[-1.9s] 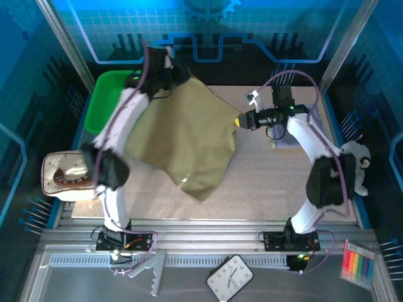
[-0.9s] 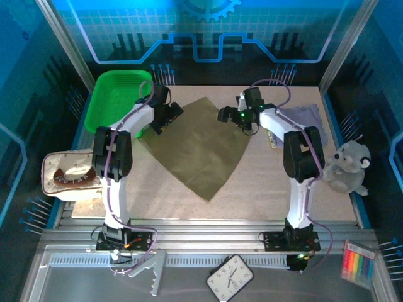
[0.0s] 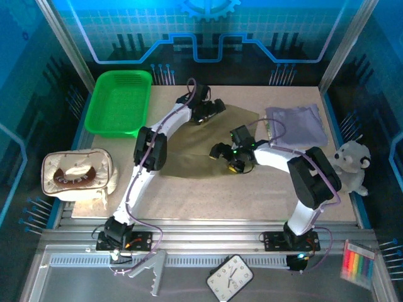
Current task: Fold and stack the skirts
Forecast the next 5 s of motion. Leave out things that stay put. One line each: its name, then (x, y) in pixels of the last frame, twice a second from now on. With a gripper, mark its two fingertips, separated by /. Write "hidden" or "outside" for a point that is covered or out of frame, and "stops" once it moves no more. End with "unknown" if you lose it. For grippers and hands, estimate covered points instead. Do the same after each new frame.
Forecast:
robot's left gripper: (205, 119)/(221, 111) (180, 114)/(196, 104) (173, 166)/(187, 151) (158, 167)/(172, 150) (153, 183)/(160, 173) (159, 178)/(165, 170) (161, 176)/(163, 174) stops
robot's right gripper: (213, 156)/(229, 167) (224, 126)/(241, 136) (227, 114)/(242, 123) (228, 114)/(245, 123) (258, 115)/(278, 124) (266, 117)/(285, 128) (265, 119)/(284, 130) (257, 169)/(265, 175) (250, 174)/(253, 178) (249, 171)/(252, 175) (249, 168)/(250, 168)

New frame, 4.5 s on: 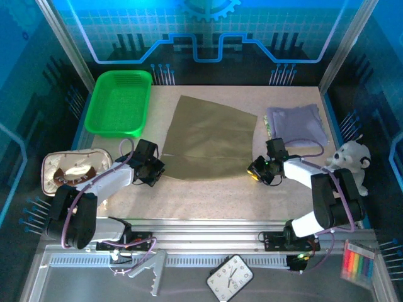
olive green skirt cloth: (208, 141) (208, 137) (208, 134) (208, 130) (208, 129) (209, 127) (206, 133) (204, 150) (203, 149) (202, 145) (203, 142)
robot's left gripper: (161, 174)/(162, 173) (161, 174)/(162, 174) (157, 159)/(157, 159) (165, 112)/(165, 112) (176, 108)/(176, 108) (178, 99)/(178, 99) (173, 139)/(173, 139) (160, 153)/(160, 153) (159, 134)/(159, 134) (162, 123)/(162, 123) (165, 118)/(165, 118)
robot's right gripper: (249, 171)/(252, 175) (249, 168)/(250, 169) (253, 170)/(254, 170) (252, 137)/(252, 137) (252, 135)/(253, 136) (251, 131)/(251, 132) (248, 139)/(248, 140) (252, 151)/(252, 151) (249, 142)/(249, 142) (250, 141)/(250, 141) (248, 137)/(249, 137)

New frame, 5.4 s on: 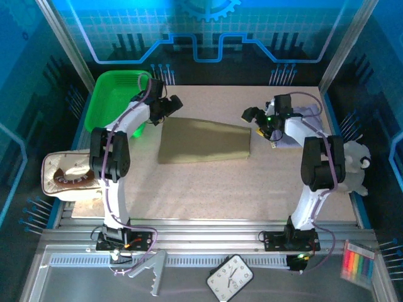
olive green skirt cloth: (203, 140) (203, 141) (205, 142) (205, 142) (206, 143) (208, 145) (210, 146) (210, 147) (209, 147) (205, 148) (200, 149)
robot's left gripper: (162, 119)/(178, 107) (176, 126)/(190, 114) (172, 132)/(186, 119) (188, 144)/(197, 126) (186, 156)/(193, 138) (177, 159)/(185, 141) (178, 155)/(190, 138) (197, 153)/(211, 142) (212, 157)/(216, 154) (212, 166)/(212, 166) (213, 165)/(213, 165)
robot's right gripper: (242, 118)/(255, 130) (222, 121)/(236, 130) (227, 124)/(242, 134) (219, 132)/(231, 146) (216, 142)/(227, 157) (237, 143)/(250, 157) (246, 147)/(260, 162) (245, 154)/(253, 168) (246, 153)/(251, 163) (248, 156)/(250, 160) (225, 133)/(226, 133)

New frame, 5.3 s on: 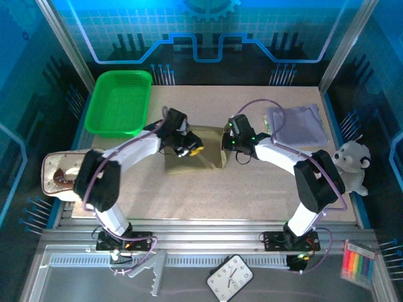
robot's left gripper: (198, 151)/(202, 149) (175, 163)/(176, 163) (175, 163)/(177, 161) (174, 165)/(174, 165) (174, 165)/(174, 165) (172, 166)/(174, 164) (164, 159)/(168, 155) (178, 159)/(181, 156) (181, 142)/(189, 138) (167, 155)/(184, 143) (164, 162)/(180, 149)
robot's right gripper: (225, 141)/(226, 141) (224, 138)/(225, 138) (191, 154)/(192, 154) (189, 152)/(190, 151) (182, 156)/(183, 156) (180, 158)/(183, 158) (190, 131)/(192, 131) (199, 139)/(199, 139) (209, 161)/(214, 164) (206, 138)/(216, 136) (204, 142)/(205, 142)

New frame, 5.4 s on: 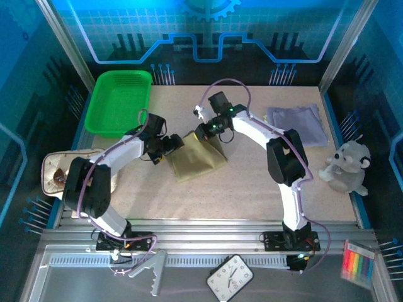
robot's left gripper: (164, 158)/(180, 147) (169, 161)/(176, 157) (173, 157)/(174, 157) (173, 157)/(174, 156) (169, 147)/(176, 143) (183, 142)/(185, 139) (181, 151)/(186, 146) (180, 147)/(193, 135) stops
robot's right gripper: (196, 137)/(196, 137) (193, 139)/(194, 139) (197, 131)/(205, 130) (210, 147)/(213, 147) (219, 149)/(223, 151) (205, 143)/(205, 143) (204, 147)/(211, 149) (213, 142)/(230, 146) (208, 146)/(223, 150) (204, 148)/(215, 154) (207, 149)/(212, 152)

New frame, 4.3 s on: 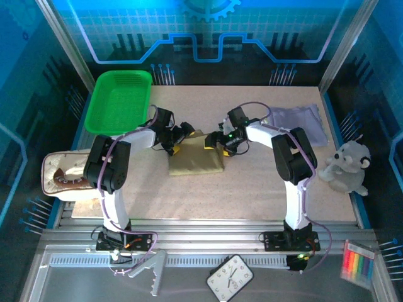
olive green skirt cloth: (196, 154) (196, 154) (195, 154) (197, 153) (198, 153) (216, 147) (237, 140) (256, 130) (273, 119) (280, 119) (288, 117)
robot's left gripper: (179, 149)/(192, 135) (179, 149)/(192, 134) (180, 148)/(192, 134) (180, 143)/(193, 129) (181, 142)/(194, 129) (178, 147)/(191, 133) (169, 142)/(183, 128) (168, 148)/(182, 133) stops
robot's right gripper: (205, 148)/(218, 154) (206, 148)/(214, 154) (209, 152)/(209, 153) (209, 152)/(210, 153) (212, 151)/(213, 151) (214, 151)/(215, 151) (238, 131)/(239, 130) (267, 119)/(268, 118) (273, 104)/(274, 104) (283, 107)/(284, 107) (299, 108)/(300, 108)

